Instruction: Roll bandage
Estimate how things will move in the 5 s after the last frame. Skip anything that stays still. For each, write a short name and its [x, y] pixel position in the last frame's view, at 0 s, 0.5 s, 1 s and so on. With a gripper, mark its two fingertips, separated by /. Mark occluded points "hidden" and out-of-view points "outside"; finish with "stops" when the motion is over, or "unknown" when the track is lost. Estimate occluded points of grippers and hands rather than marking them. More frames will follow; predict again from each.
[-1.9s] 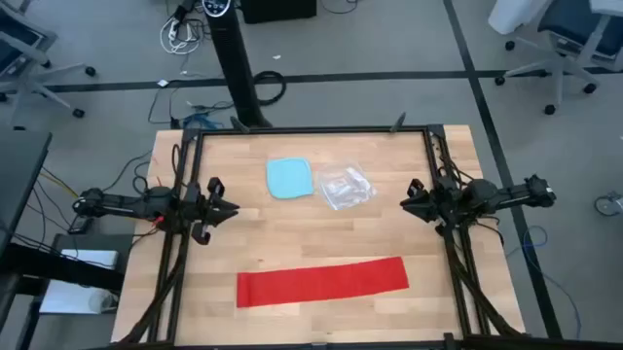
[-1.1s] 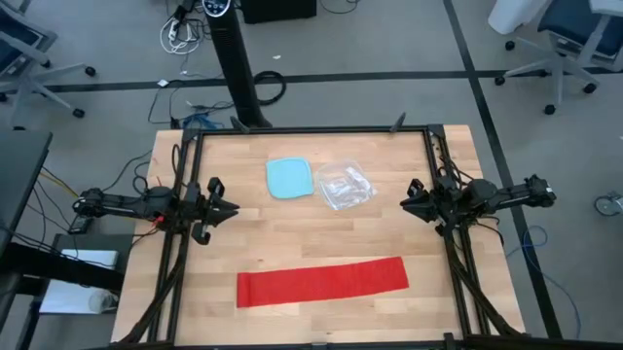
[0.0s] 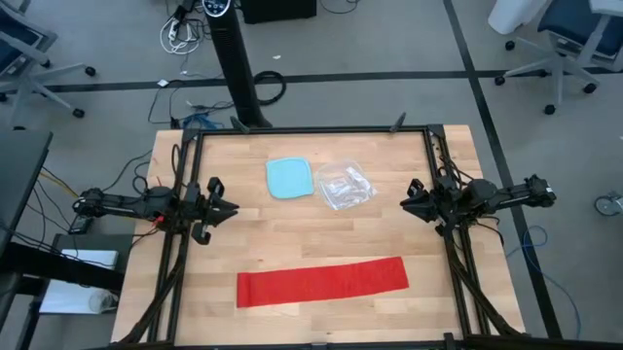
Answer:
robot's left gripper: [239, 208]/[238, 212] [232, 200]/[232, 206] [233, 201]/[232, 206] [233, 199]/[232, 204] [244, 198]/[243, 203] [261, 231]/[259, 236] [247, 262]/[246, 267] [233, 278]/[233, 283] [227, 294]/[228, 299] [232, 304]/[233, 308] [239, 296]/[239, 301]
robot's right gripper: [402, 207]/[399, 204] [402, 207]/[399, 204] [404, 204]/[401, 201] [401, 200]/[399, 197] [384, 218]/[382, 215] [359, 235]/[358, 230] [346, 238]/[345, 233] [332, 247]/[332, 242] [331, 255]/[331, 250] [316, 268]/[315, 263] [311, 268]/[310, 263]

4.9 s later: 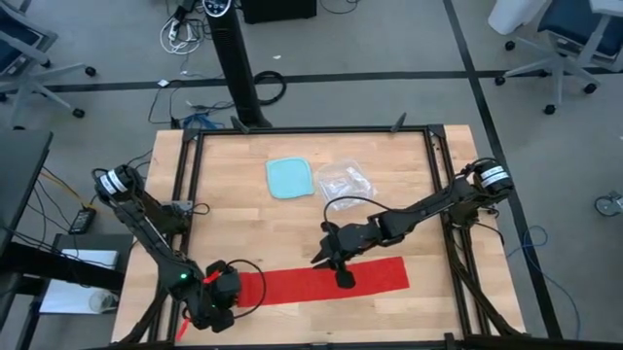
robot's left gripper: [238, 298]/[238, 303] [243, 290]/[244, 294] [249, 277]/[250, 281] [246, 266]/[247, 271] [245, 272]/[246, 277] [241, 269]/[242, 274] [244, 281]/[245, 285] [249, 275]/[250, 280] [241, 262]/[243, 267] [240, 255]/[241, 260] [234, 249]/[236, 254]
robot's right gripper: [312, 268]/[311, 263] [309, 260]/[308, 255] [307, 254]/[306, 249] [295, 271]/[294, 266] [290, 263]/[289, 259] [289, 261]/[288, 256] [283, 249]/[282, 244] [277, 250]/[276, 245] [269, 234]/[268, 229] [259, 240]/[258, 235] [248, 273]/[247, 267]

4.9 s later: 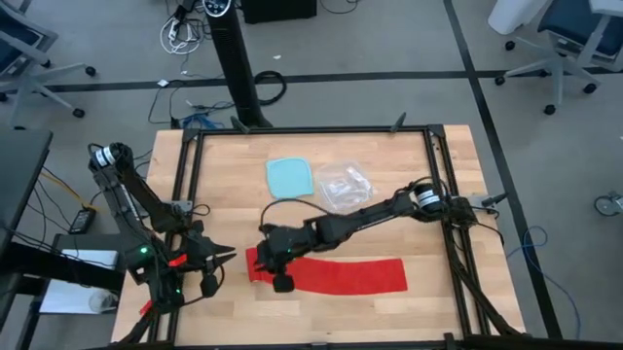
robot's left gripper: [235, 249]/[236, 254] [233, 250]/[235, 255] [237, 265]/[238, 270] [237, 275]/[239, 279] [240, 276]/[242, 280] [236, 271]/[239, 275] [234, 272]/[236, 276] [234, 272]/[236, 276] [235, 271]/[238, 275] stops
robot's right gripper: [253, 272]/[252, 266] [247, 258]/[246, 253] [253, 258]/[252, 254] [255, 256]/[255, 253] [262, 261]/[261, 258] [263, 260]/[262, 257] [253, 262]/[253, 259] [249, 255]/[249, 252] [264, 255]/[264, 252] [268, 251]/[268, 249] [253, 255]/[252, 252]

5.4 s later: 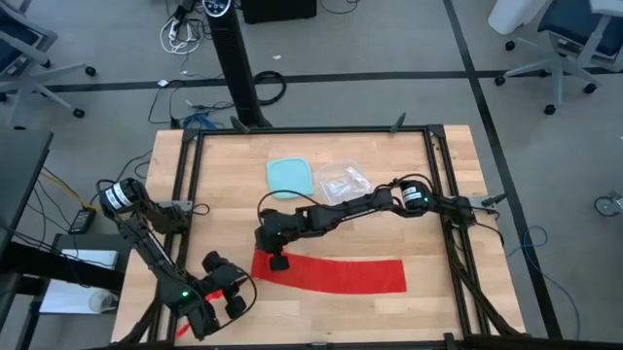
robot's left gripper: [245, 274]/[248, 278] [255, 274]/[257, 278] [259, 266]/[261, 271] [265, 266]/[266, 271] [269, 266]/[271, 270] [278, 272]/[279, 276] [286, 273]/[287, 277] [290, 275]/[291, 280] [281, 267]/[282, 272] [275, 261]/[276, 266] [280, 265]/[281, 270]
robot's right gripper: [258, 250]/[258, 247] [276, 258]/[275, 256] [282, 257]/[282, 255] [294, 267]/[294, 264] [298, 266]/[297, 263] [305, 262]/[305, 259] [305, 263]/[305, 260] [302, 257]/[302, 254] [306, 259]/[305, 255] [311, 266]/[310, 263] [314, 274]/[314, 270]

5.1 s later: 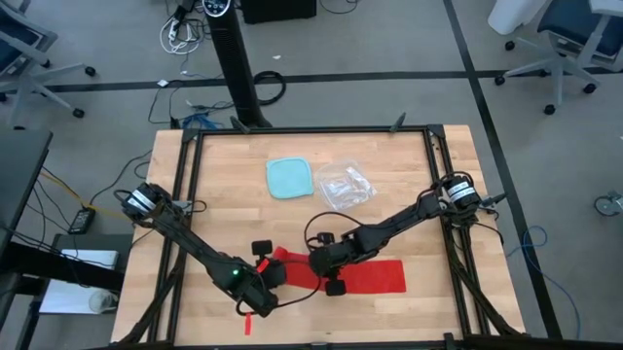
robot's left gripper: [282, 266]/[283, 271] [294, 272]/[294, 276] [305, 277]/[305, 282] [282, 263]/[282, 268] [282, 266]/[282, 270] [290, 270]/[290, 275] [284, 263]/[285, 268] [274, 254]/[275, 259] [280, 262]/[281, 266] [286, 267]/[287, 271] [292, 268]/[293, 273]

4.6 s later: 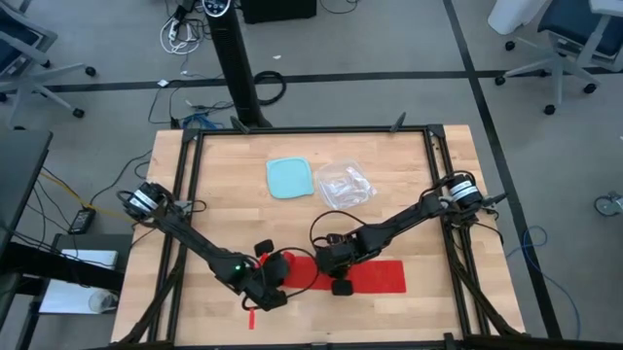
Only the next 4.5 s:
robot's left gripper: [288, 268]/[290, 273] [292, 267]/[293, 272] [300, 272]/[300, 277] [280, 265]/[280, 269] [281, 268]/[282, 273] [290, 272]/[290, 277] [297, 269]/[298, 274] [291, 274]/[291, 279] [292, 286]/[292, 291] [302, 312]/[301, 318]
robot's right gripper: [329, 275]/[328, 272] [322, 270]/[322, 267] [301, 260]/[301, 256] [301, 260]/[301, 256] [303, 261]/[302, 257] [303, 261]/[303, 257] [301, 263]/[301, 260] [299, 260]/[299, 257] stops

